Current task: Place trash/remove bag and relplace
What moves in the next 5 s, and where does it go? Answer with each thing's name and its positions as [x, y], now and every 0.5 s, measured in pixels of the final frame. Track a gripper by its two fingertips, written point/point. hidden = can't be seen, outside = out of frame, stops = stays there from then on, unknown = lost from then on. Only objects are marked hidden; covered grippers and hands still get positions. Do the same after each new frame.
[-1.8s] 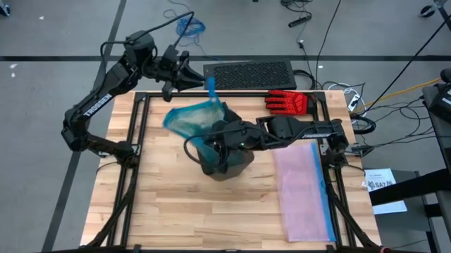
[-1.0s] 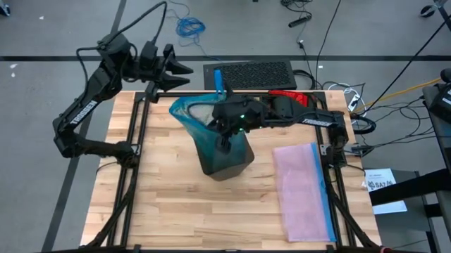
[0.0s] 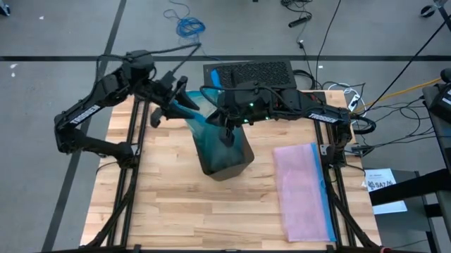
robot's left gripper: [198, 110]/[194, 117] [207, 118]/[203, 125] [208, 117]/[206, 121] [206, 120]/[206, 120] [200, 120]/[200, 120] [201, 119]/[200, 120] [202, 117]/[201, 117] [203, 114]/[202, 114] [202, 114]/[202, 114] [199, 117]/[199, 117] [198, 118]/[198, 118]
robot's right gripper: [206, 120]/[206, 120] [206, 120]/[206, 120] [205, 119]/[205, 119] [206, 117]/[208, 113] [215, 134]/[219, 126] [205, 138]/[212, 132] [206, 136]/[212, 130] [221, 151]/[227, 143] [211, 164]/[216, 155] [194, 175]/[197, 168] [225, 165]/[227, 161]

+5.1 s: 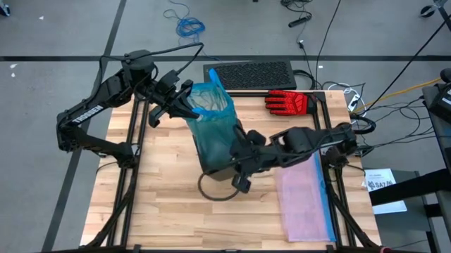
robot's left gripper: [198, 118]/[198, 118] [201, 117]/[201, 117] [201, 113]/[201, 113] [200, 110]/[200, 110] [204, 109]/[204, 109] [206, 109]/[206, 109] [209, 108]/[209, 108] [207, 106]/[207, 107] [208, 106]/[207, 106] [207, 99]/[207, 99] [204, 86]/[204, 86]
robot's right gripper: [229, 165]/[231, 161] [232, 156]/[232, 155] [228, 154]/[228, 154] [219, 162]/[219, 162] [225, 142]/[225, 142] [218, 129]/[225, 120] [205, 122]/[216, 114] [205, 120]/[210, 117] [205, 124]/[205, 124] [208, 132]/[208, 132] [210, 137]/[210, 137]

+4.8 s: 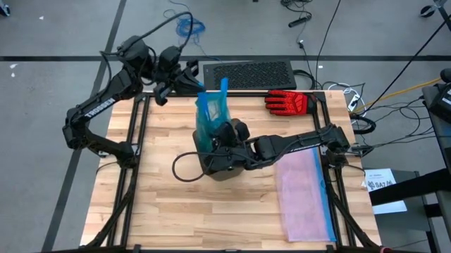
teal drawstring trash bag: [215, 126] [211, 128] [211, 129] [211, 129] [211, 128] [210, 127] [210, 127] [210, 126] [211, 127] [206, 124] [200, 116]
brown plastic bin: [223, 149] [223, 149] [223, 149] [223, 149] [223, 149] [223, 149] [223, 149] [223, 149] [222, 149] [218, 146] [209, 141]
robot's left gripper: [205, 90]/[205, 90] [199, 81]/[199, 81] [196, 78]/[196, 78] [196, 78]/[196, 78] [193, 75]/[193, 75] [191, 70]/[190, 71] [193, 69]/[188, 74] [193, 70]/[188, 75] [193, 70]/[188, 75] [194, 70]/[189, 75] [192, 64]/[187, 69]
robot's right gripper: [210, 135]/[210, 135] [210, 139]/[210, 139] [209, 140]/[209, 140] [209, 143]/[209, 143] [209, 144]/[209, 144] [205, 145]/[208, 143] [205, 143]/[217, 132] [215, 139]/[228, 128] [193, 123]/[206, 113] [183, 119]/[190, 114] [182, 119]/[182, 119]

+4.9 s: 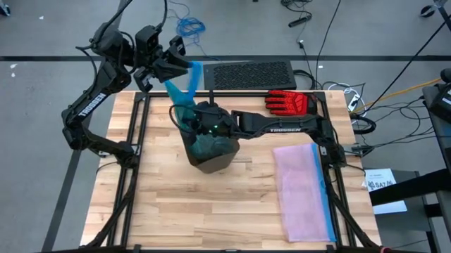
teal drawstring trash bag: [200, 118] [199, 108] [208, 89] [226, 63] [239, 49] [252, 38] [260, 37] [254, 40] [251, 44] [243, 48] [232, 52]
brown plastic bin: [209, 141] [209, 141] [209, 141] [209, 141] [209, 141] [209, 141] [209, 141] [209, 141] [212, 148] [214, 153] [214, 153]
robot's left gripper: [192, 66]/[187, 72] [185, 46]/[178, 55] [154, 12]/[148, 24] [184, 40]/[184, 40] [201, 71]/[201, 71] [217, 104]/[217, 104] [226, 120]/[226, 120] [213, 105]/[213, 105] [215, 119]/[215, 119] [220, 103]/[220, 103] [188, 84]/[188, 84]
robot's right gripper: [183, 119]/[183, 119] [186, 114]/[186, 114] [201, 92]/[201, 92] [228, 53]/[228, 53] [239, 35]/[239, 35] [250, 28]/[250, 28] [254, 33]/[254, 33] [249, 39]/[249, 39] [249, 39]/[249, 39] [245, 46]/[245, 46] [217, 65]/[217, 65]

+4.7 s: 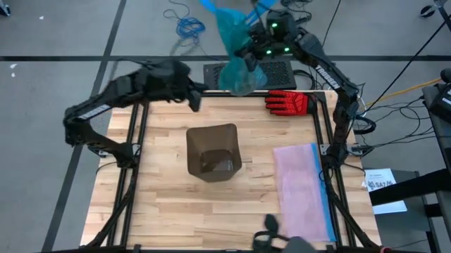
teal drawstring trash bag: [239, 49] [228, 54] [216, 59] [208, 64] [208, 66] [202, 62] [190, 71] [187, 83] [184, 90] [177, 95] [170, 106]
robot's left gripper: [209, 88]/[209, 88] [178, 78]/[178, 78] [193, 75]/[195, 78] [199, 73]/[205, 80] [210, 74]/[216, 81] [201, 71]/[201, 71] [183, 69]/[183, 69] [182, 78]/[182, 78] [174, 79]/[174, 79] [169, 99]/[169, 99] [156, 110]/[156, 110]
robot's right gripper: [234, 54]/[234, 54] [215, 64]/[215, 64] [211, 61]/[211, 61] [206, 68]/[206, 68] [204, 68]/[204, 68] [208, 63]/[208, 61] [223, 57]/[223, 51] [230, 54]/[230, 48] stops

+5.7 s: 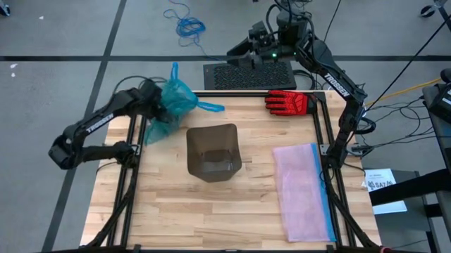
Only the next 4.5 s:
brown plastic bin: [214, 153] [214, 153] [214, 153] [214, 153] [214, 153] [214, 153] [214, 153] [214, 153] [215, 151] [222, 150]
robot's left gripper: [157, 114]/[163, 116] [167, 103]/[172, 105] [174, 116]/[174, 116] [173, 112]/[173, 112] [160, 107]/[160, 107] [163, 119]/[163, 119] [161, 95]/[161, 95] [161, 85]/[161, 85] [162, 87]/[162, 87] [164, 82]/[164, 82]
robot's right gripper: [227, 60]/[227, 54] [227, 60]/[227, 54] [227, 58]/[227, 57] [228, 61]/[228, 60] [229, 63]/[229, 62] [229, 65]/[229, 64] [234, 86]/[234, 85] [231, 119]/[232, 115] [231, 125]/[233, 118] [242, 124]/[242, 124]

